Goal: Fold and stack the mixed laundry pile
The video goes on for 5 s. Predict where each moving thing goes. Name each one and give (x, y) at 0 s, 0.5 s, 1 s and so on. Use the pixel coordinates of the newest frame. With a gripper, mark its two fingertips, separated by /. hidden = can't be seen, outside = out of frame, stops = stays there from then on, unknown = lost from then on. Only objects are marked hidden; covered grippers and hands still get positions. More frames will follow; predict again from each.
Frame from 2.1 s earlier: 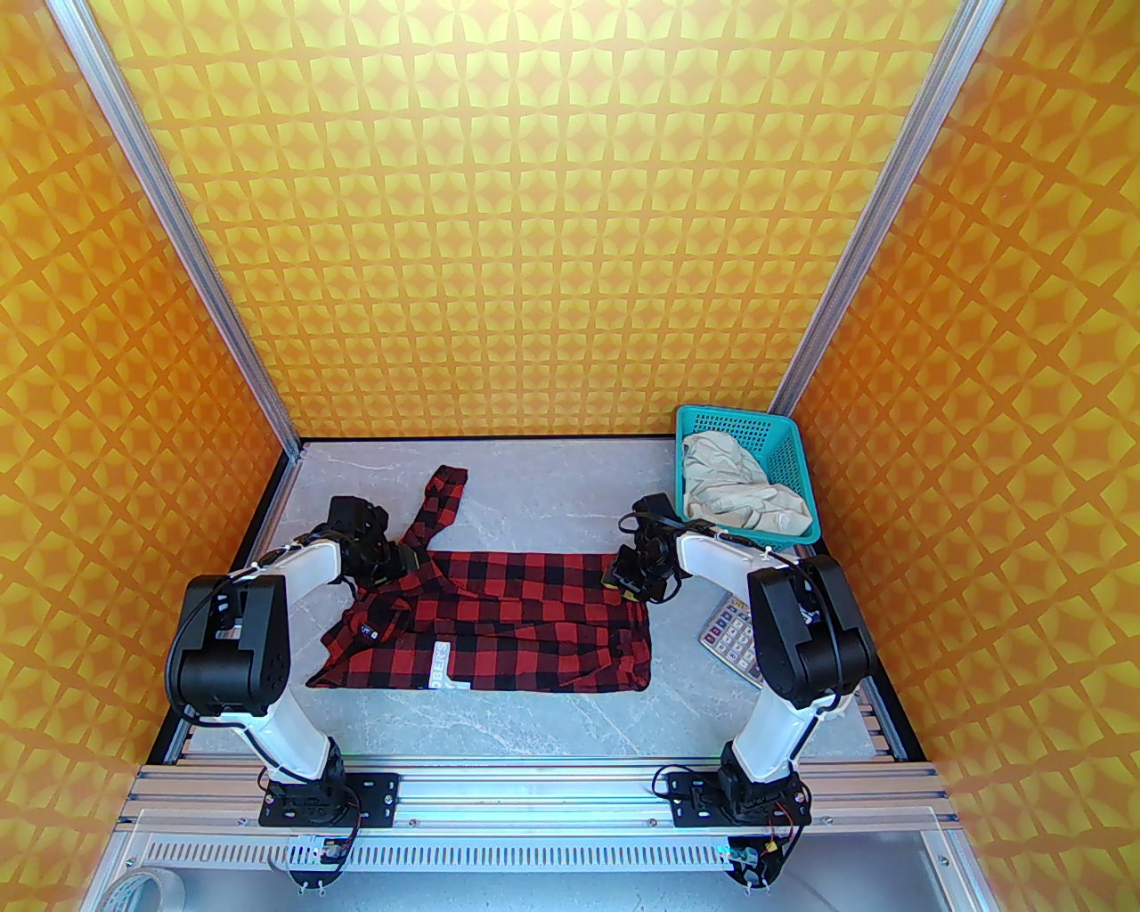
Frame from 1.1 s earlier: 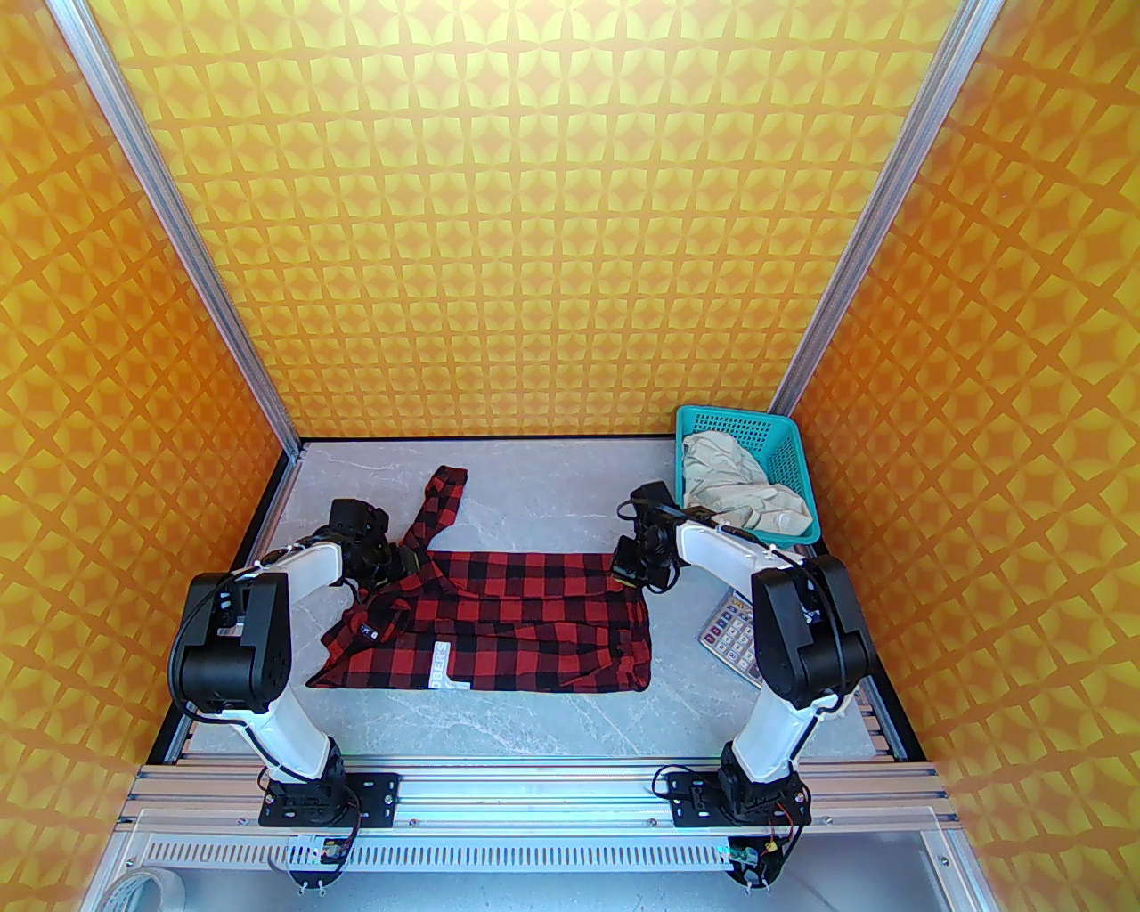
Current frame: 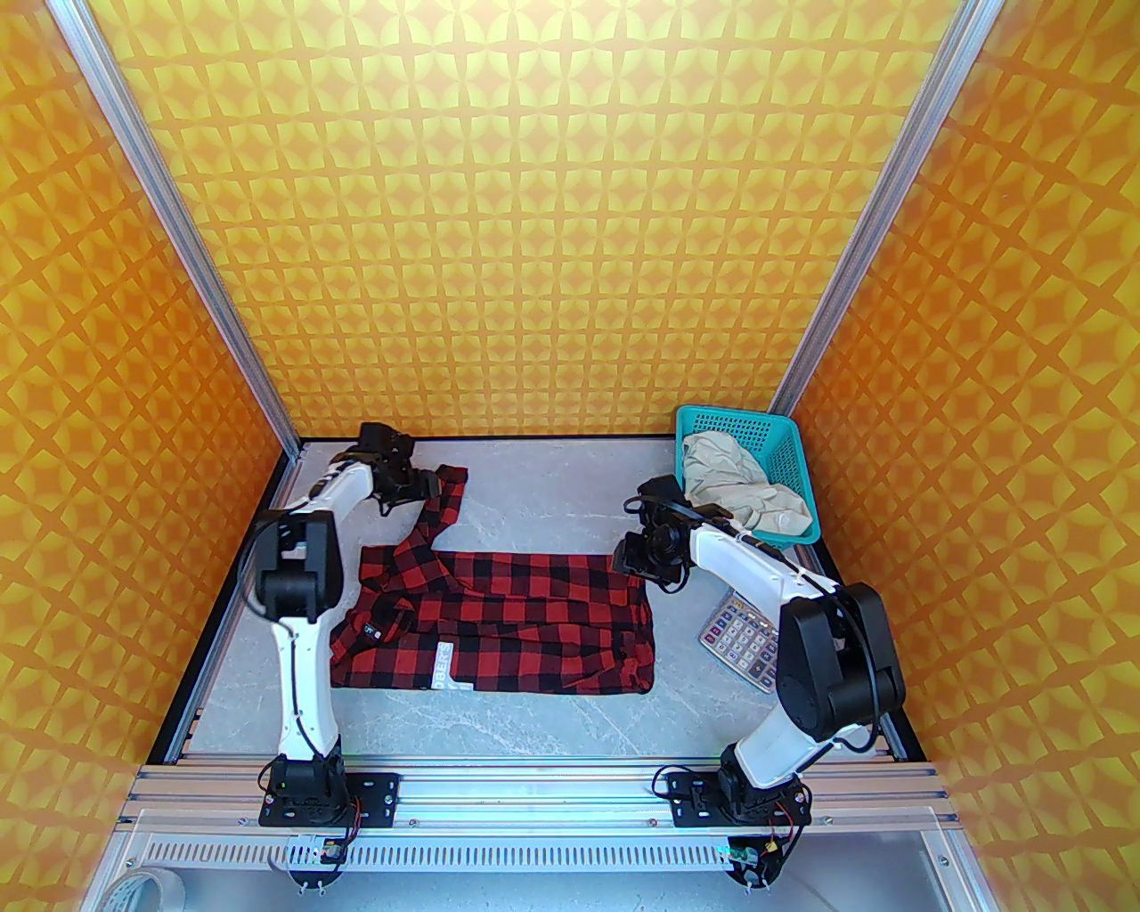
left gripper: (438, 493)/(431, 484) (438, 493)/(433, 486) (441, 509)/(435, 502) (443, 525)/(438, 518) (445, 542)/(440, 534) (436, 558)/(431, 551) (427, 561)/(422, 554) (424, 560)/(419, 553) (420, 558)/(415, 551) (408, 554)/(403, 547) (394, 547)/(390, 540)
right gripper: (615, 566)/(623, 572) (616, 563)/(623, 568) (596, 566)/(604, 571) (575, 569)/(585, 573) (554, 572)/(566, 575) (555, 576)/(569, 580) (563, 560)/(571, 562) (578, 533)/(583, 539) (564, 525)/(571, 525) (562, 559)/(567, 535) (579, 615)/(588, 566)

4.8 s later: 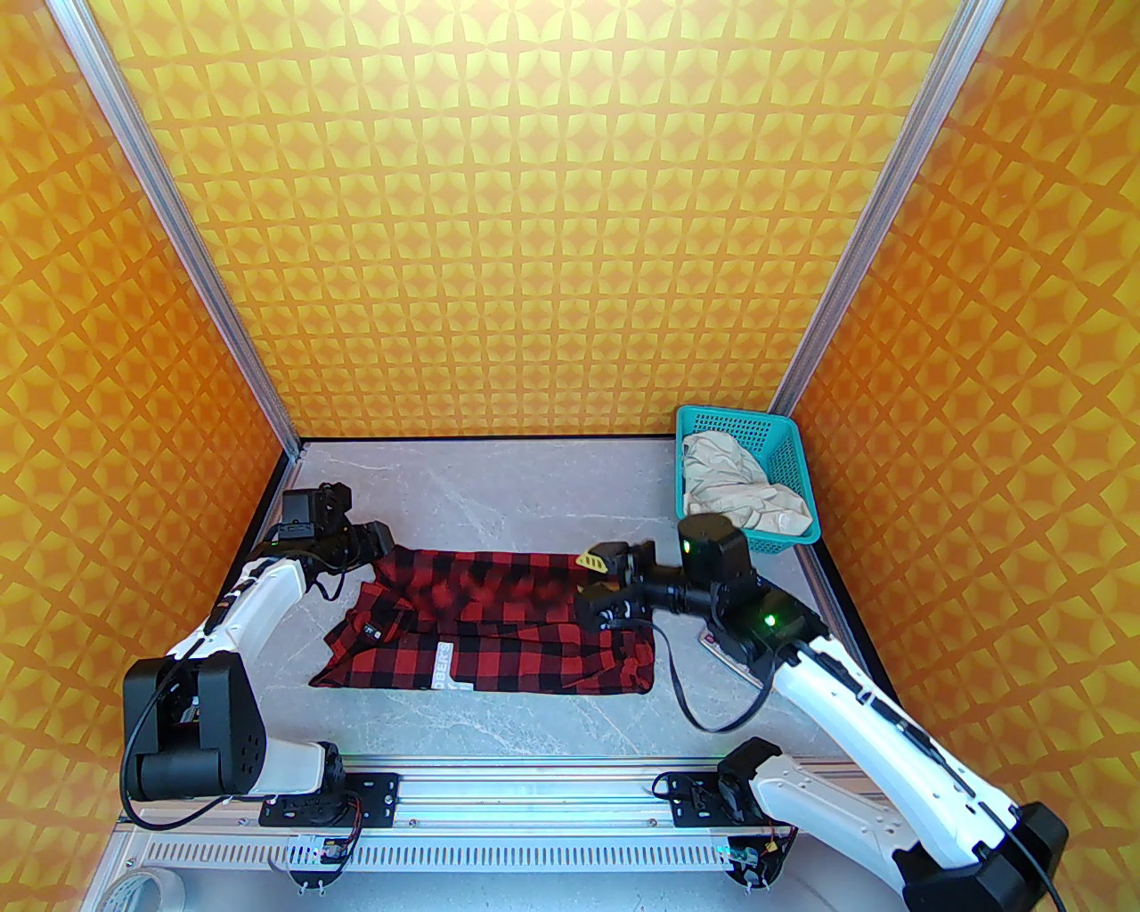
left gripper: (394, 549)/(390, 542) (396, 548)/(392, 541) (401, 551)/(397, 544) (407, 555)/(402, 548) (408, 556)/(403, 549) (411, 558)/(406, 551) (417, 553)/(412, 545) (417, 516)/(412, 507) (415, 508)/(407, 503) (426, 546)/(408, 550) (417, 541)/(402, 546)
right gripper: (577, 613)/(579, 559) (580, 597)/(584, 570) (577, 606)/(581, 597) (571, 638)/(581, 638) (577, 631)/(584, 633) (586, 575)/(593, 576) (600, 565)/(607, 567) (597, 568)/(604, 570) (597, 569)/(604, 570) (591, 555)/(598, 556) (565, 481)/(569, 479)

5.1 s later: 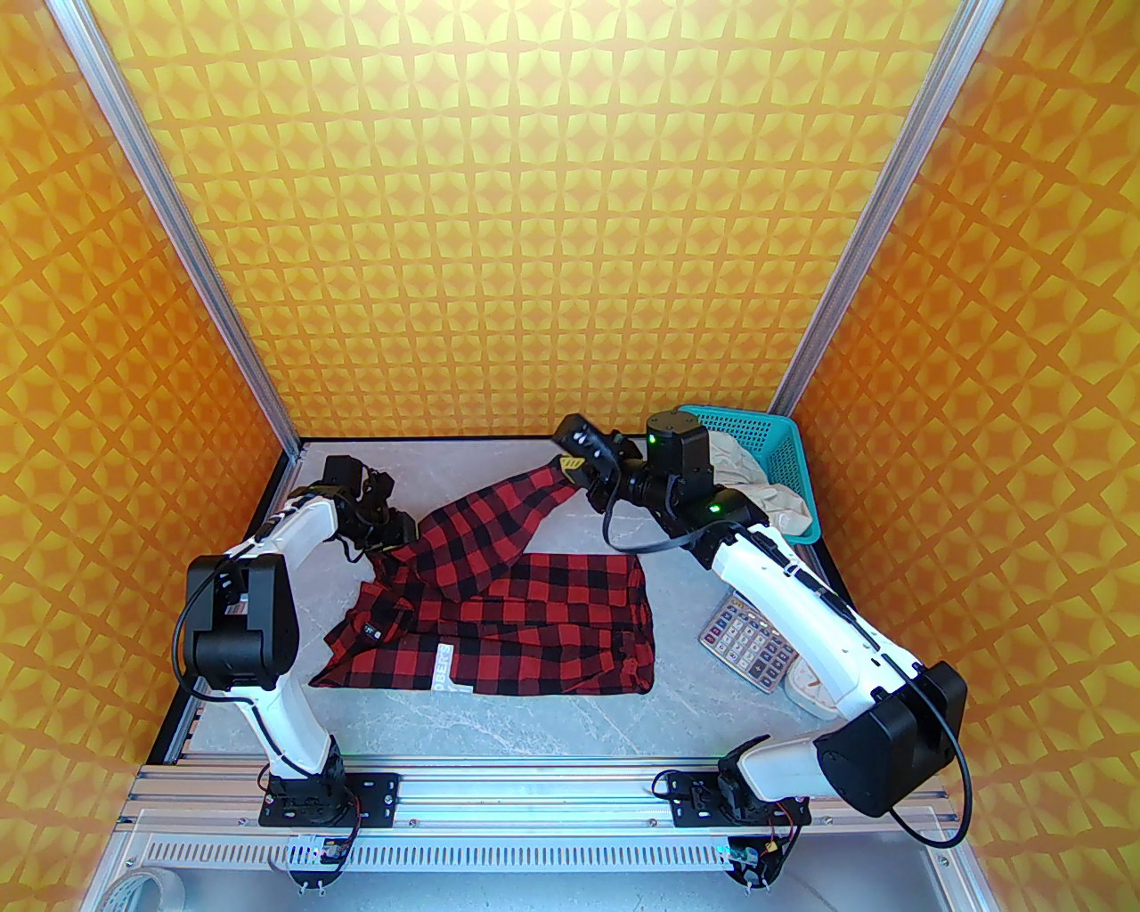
left gripper: (415, 540)/(401, 545) (435, 522)/(423, 525) (454, 504)/(444, 505) (443, 523)/(431, 527) (424, 552)/(410, 559) (434, 517)/(425, 514) (451, 531)/(438, 535) (448, 539)/(433, 545) (446, 551)/(424, 557) (444, 535)/(428, 536) (446, 537)/(435, 534)
right gripper: (559, 467)/(563, 463) (559, 498)/(564, 487) (559, 530)/(564, 512) (569, 539)/(574, 527) (581, 543)/(586, 540) (600, 574)/(605, 578) (611, 570)/(618, 573) (614, 575)/(621, 577) (615, 573)/(623, 575) (610, 569)/(620, 573) (607, 579)/(618, 583)

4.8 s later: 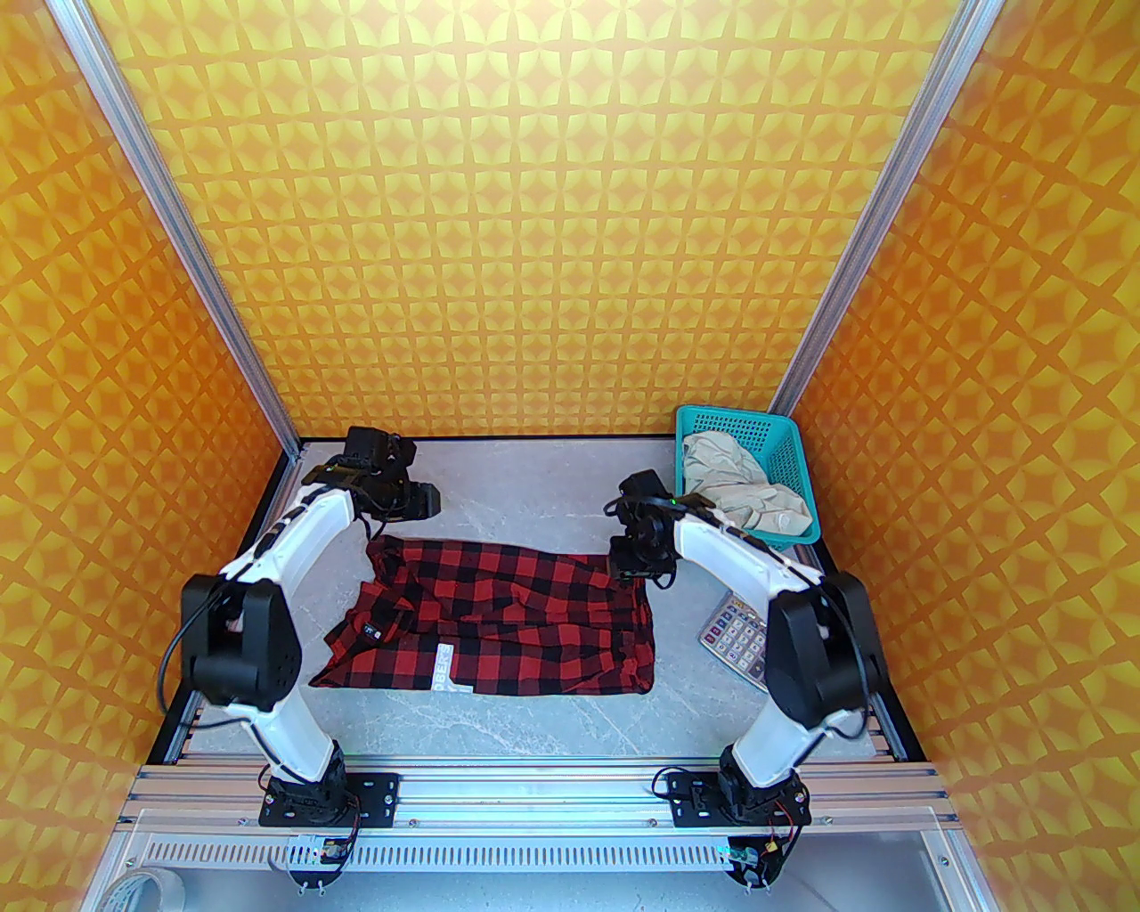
red and black plaid shirt: (490, 620) (490, 623) (490, 623) (490, 623) (501, 582) (512, 577) (517, 579) (518, 580) (518, 581) (519, 584) (520, 590)
left gripper: (440, 511)/(433, 506) (454, 575)/(438, 577) (444, 542)/(436, 536) (410, 623)/(401, 622) (453, 528)/(445, 525) (505, 479)/(498, 473) (518, 477)/(510, 468) (517, 471)/(507, 460) (481, 565)/(471, 552) (457, 640)/(447, 629) (455, 659)/(447, 650)
right gripper: (611, 574)/(620, 577) (602, 586)/(615, 591) (607, 575)/(616, 579) (595, 572)/(606, 577) (581, 615)/(591, 620) (560, 655)/(569, 659) (572, 645)/(583, 650) (582, 641)/(596, 650) (586, 660)/(612, 670) (586, 679)/(613, 688) (586, 688)/(605, 694)

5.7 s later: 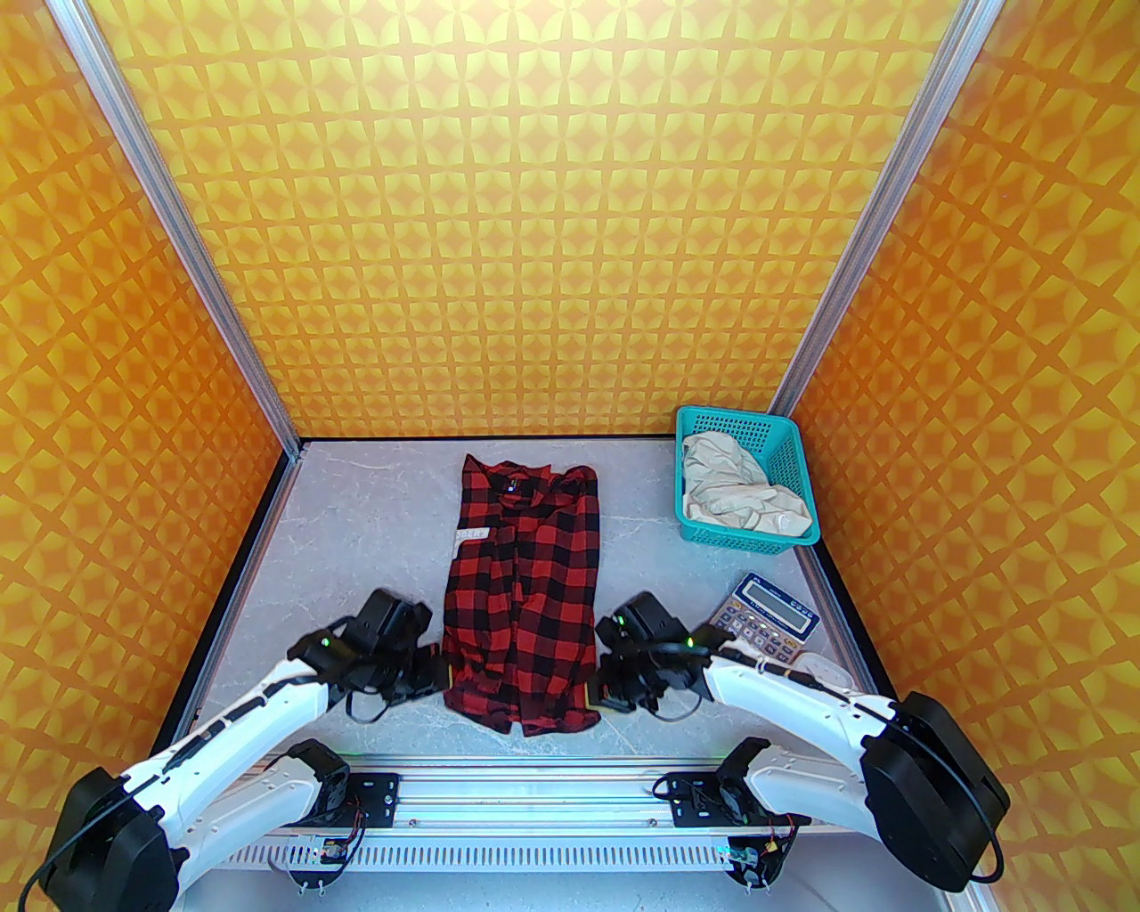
red and black plaid shirt: (522, 598) (525, 558) (525, 534) (524, 528) stops
left gripper: (452, 686)/(447, 679) (475, 589)/(469, 584) (481, 521)/(476, 518) (478, 499)/(471, 495) (470, 487)/(459, 482) (461, 476)/(447, 469) (509, 527)/(499, 524) (527, 486)/(518, 481) (479, 541)/(467, 534) (476, 563)/(468, 565) (467, 563)/(461, 565)
right gripper: (586, 700)/(593, 704) (575, 603)/(581, 608) (578, 537)/(584, 543) (576, 514)/(586, 521) (574, 497)/(591, 509) (572, 481)/(597, 497) (543, 511)/(558, 520) (568, 517)/(586, 527) (581, 586)/(609, 611) (568, 568)/(588, 590) (575, 575)/(584, 583)

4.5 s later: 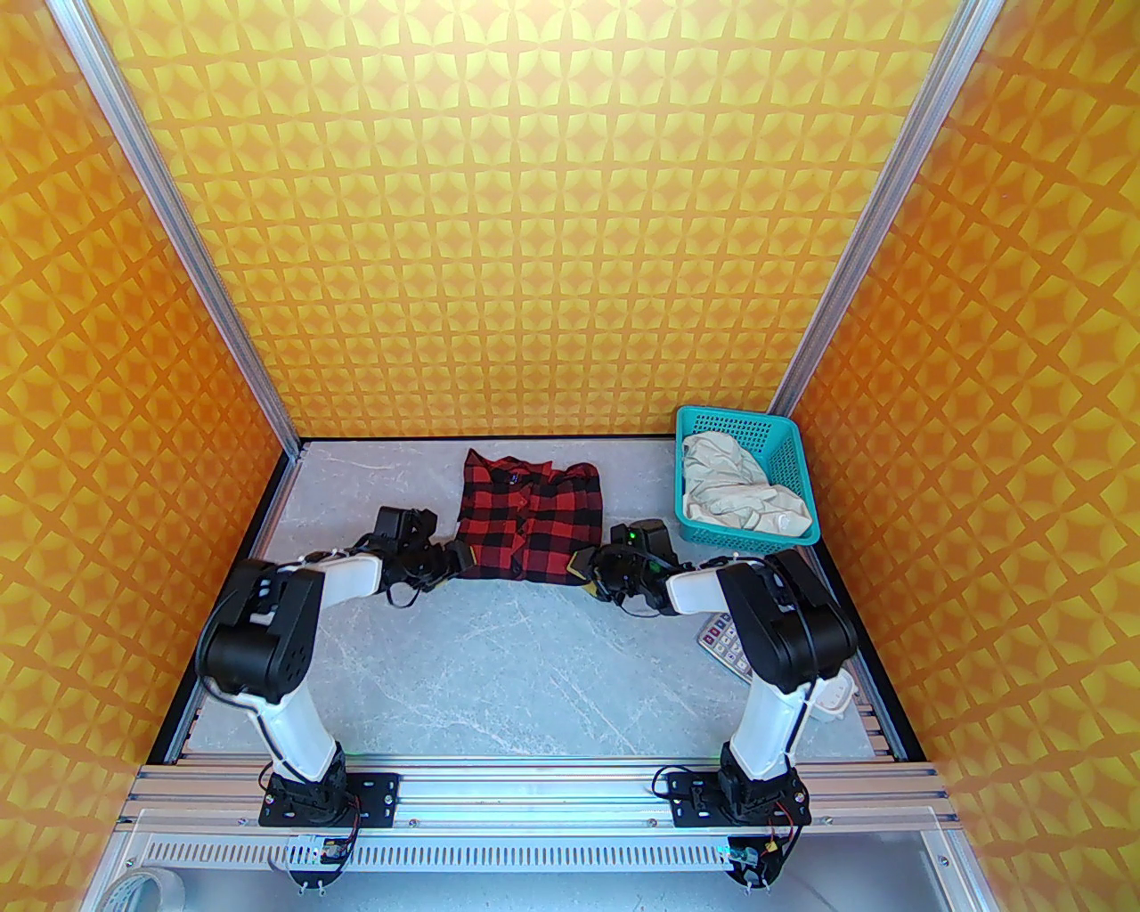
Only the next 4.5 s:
red and black plaid shirt: (529, 520) (529, 524) (524, 545) (526, 519) (527, 508) (523, 514) (518, 520) (517, 511) (514, 500) (511, 488)
left gripper: (476, 563)/(468, 565) (467, 563)/(461, 565) (461, 570)/(456, 572) (465, 519)/(460, 521) (468, 510)/(462, 511) (465, 510)/(460, 512) (463, 511)/(458, 513) (461, 497)/(455, 500) (454, 477)/(445, 486) (445, 452)/(430, 470)
right gripper: (568, 568)/(588, 590) (575, 575)/(584, 582) (582, 574)/(589, 579) (584, 529)/(591, 535) (582, 522)/(589, 527) (579, 521)/(588, 526) (577, 520)/(586, 525) (577, 505)/(586, 511) (577, 483)/(586, 495) (576, 457)/(586, 476)

